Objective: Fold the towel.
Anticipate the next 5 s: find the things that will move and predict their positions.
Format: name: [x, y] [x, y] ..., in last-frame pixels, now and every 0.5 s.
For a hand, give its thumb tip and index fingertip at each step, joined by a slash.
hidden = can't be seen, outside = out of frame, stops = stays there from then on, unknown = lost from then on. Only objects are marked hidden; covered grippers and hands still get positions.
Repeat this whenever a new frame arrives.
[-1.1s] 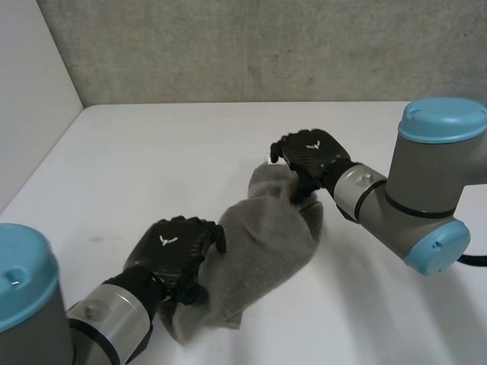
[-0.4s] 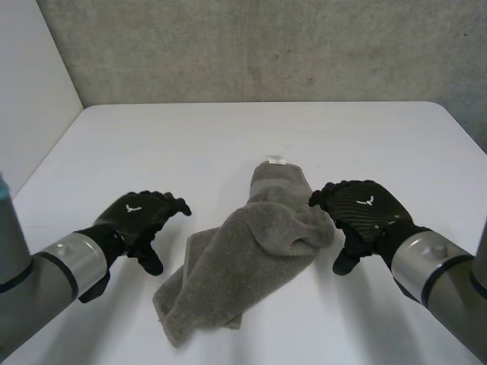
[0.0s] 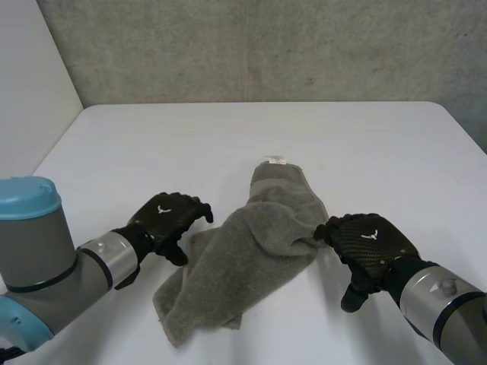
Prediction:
gray towel: [245, 252] [238, 253] [227, 247] [213, 224] [202, 222] [197, 230] [195, 236] [195, 235] [205, 207] [222, 161] [250, 220]
left robot hand: [183, 262]/[210, 221] [182, 230]/[194, 218] [162, 211]/[176, 199] [137, 141]/[150, 128] [114, 124]/[123, 113] [87, 147]/[94, 137] [87, 167]/[96, 158] [89, 173]/[99, 163] [82, 149]/[92, 138] [70, 106]/[78, 94] [126, 161]/[134, 154]
right robot hand: [348, 306]/[317, 238] [342, 307]/[313, 245] [291, 246]/[283, 233] [378, 118]/[371, 107] [324, 191]/[309, 168] [279, 306]/[253, 268] [238, 334]/[208, 296] [230, 325]/[203, 290] [292, 240]/[271, 214] [393, 114]/[381, 99] [375, 148]/[361, 131]

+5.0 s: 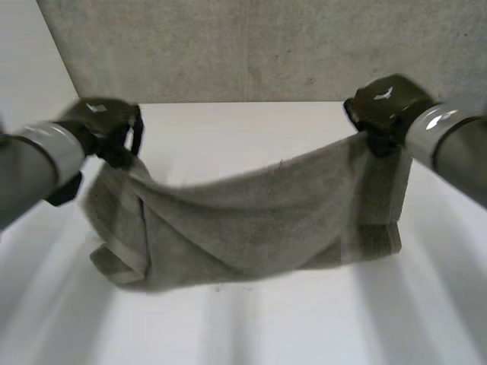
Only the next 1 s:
gray towel: [250, 220] [232, 15] [240, 190]
left robot hand: [126, 161]/[134, 154] outside [142, 230]/[148, 208]
right robot hand: [375, 148]/[361, 131] outside [352, 231]/[339, 212]

